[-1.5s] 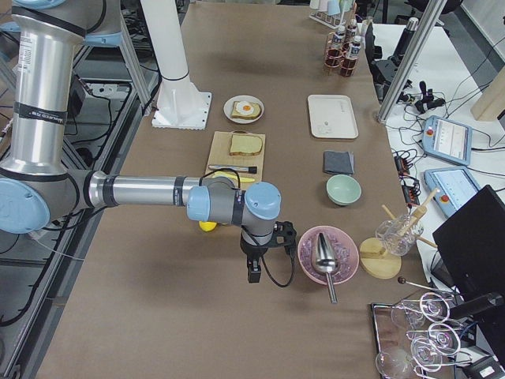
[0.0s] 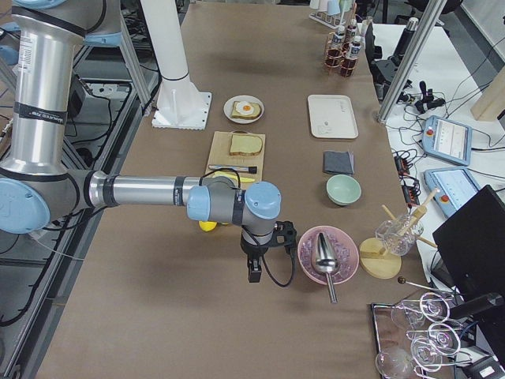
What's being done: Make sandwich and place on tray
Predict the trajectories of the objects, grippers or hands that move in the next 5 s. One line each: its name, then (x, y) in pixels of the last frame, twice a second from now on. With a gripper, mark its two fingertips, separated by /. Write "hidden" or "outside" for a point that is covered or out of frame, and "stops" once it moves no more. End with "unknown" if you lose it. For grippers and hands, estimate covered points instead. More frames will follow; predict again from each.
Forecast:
robot's left gripper: outside outside outside outside outside outside outside (289, 10)/(286, 15) (282, 33)/(279, 36) (272, 56)/(270, 59) (268, 63)/(264, 65)
robot's right gripper: (250, 251)/(252, 278) (251, 249)/(253, 276) (258, 237)/(264, 264) (263, 216)/(270, 242) (266, 207)/(274, 233) (271, 202)/(278, 227) (272, 202)/(277, 228) (277, 186)/(279, 209) (273, 160)/(274, 180) (259, 139)/(259, 157) (258, 140)/(256, 157)

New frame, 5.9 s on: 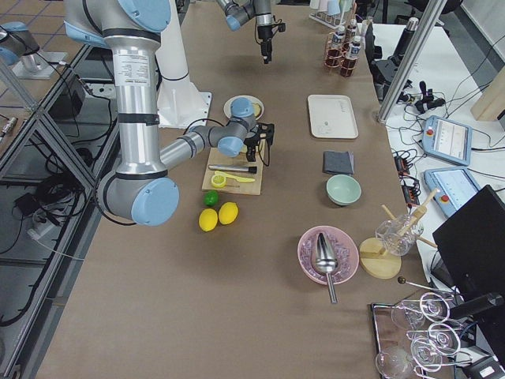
plain bread slice: (245, 144) (245, 144) (245, 144) hidden hidden hidden hidden hidden (243, 107) stops
robot's right gripper: (256, 146)/(254, 161) (253, 150)/(252, 157) (250, 151)/(250, 157) (251, 152)/(251, 154) (256, 141)/(255, 144) (259, 122)/(259, 123) (252, 106)/(252, 108) (245, 103)/(245, 104) (247, 103)/(247, 105) (249, 107)/(248, 109) (251, 108)/(250, 112)

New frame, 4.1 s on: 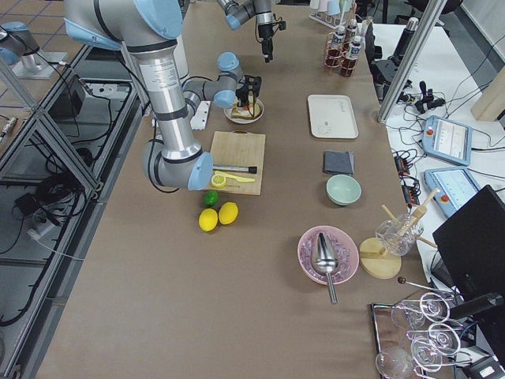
robot's left gripper: (270, 62)/(266, 64) (269, 62)/(266, 65) (269, 62)/(266, 65) (269, 63)/(266, 65) (266, 68)/(263, 71) (262, 75)/(259, 79) (261, 79)/(257, 84) (257, 84)/(254, 90) (253, 92)/(250, 96) (248, 96)/(247, 99) (245, 98)/(243, 100)
robot's right gripper: (247, 104)/(247, 106) (249, 108)/(249, 109) (252, 106)/(251, 113) (262, 104)/(260, 119) (281, 117)/(280, 133) (295, 146)/(297, 165) (301, 181)/(306, 204) (290, 234)/(297, 261) (285, 247)/(292, 275) stops

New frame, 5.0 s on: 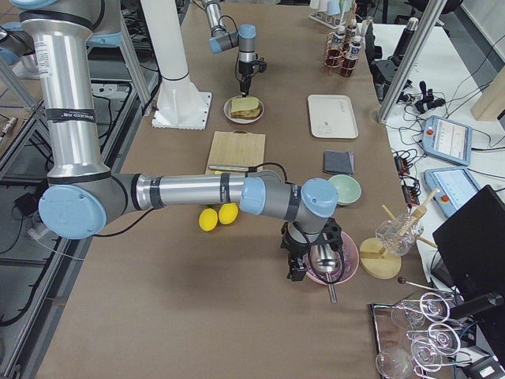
plain bread slice: (245, 104) (241, 104) (236, 105) (234, 105) (259, 98) (284, 91) (307, 95) (325, 101) (327, 111) (328, 114) (330, 114)
round white plate: (244, 109) (243, 109) (243, 109) (244, 108) (269, 101) (294, 93) (317, 96) (335, 100) (337, 110) (337, 113) (336, 115)
bread slice with fried egg: (245, 110) (244, 110) (243, 110) (243, 110) (268, 103) (293, 96) (317, 99) (334, 104) (337, 113) (337, 117) (336, 118)
robot's left gripper: (245, 98)/(243, 100) (242, 99)/(240, 101) (241, 100)/(240, 101) (246, 98)/(246, 98) (263, 89)/(263, 89) (294, 83)/(294, 83) (322, 82)/(322, 82) (330, 91)/(330, 91) (331, 98)/(332, 98) (337, 90)/(338, 95) (328, 76)/(329, 83)
robot's right gripper: (284, 249)/(290, 277) (284, 249)/(290, 277) (284, 249)/(290, 277) (284, 249)/(290, 277) (282, 251)/(288, 279) (279, 253)/(284, 281) (279, 253)/(284, 281) (279, 253)/(285, 281) (279, 255)/(284, 283) (276, 256)/(281, 284) (275, 256)/(280, 285)

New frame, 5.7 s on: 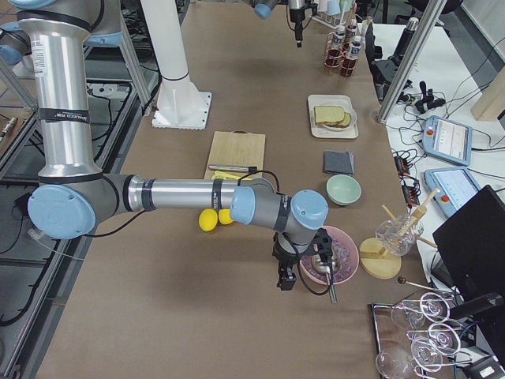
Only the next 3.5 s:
robot's left gripper: (299, 43)/(298, 49) (297, 8)/(293, 15) outside outside outside outside stops

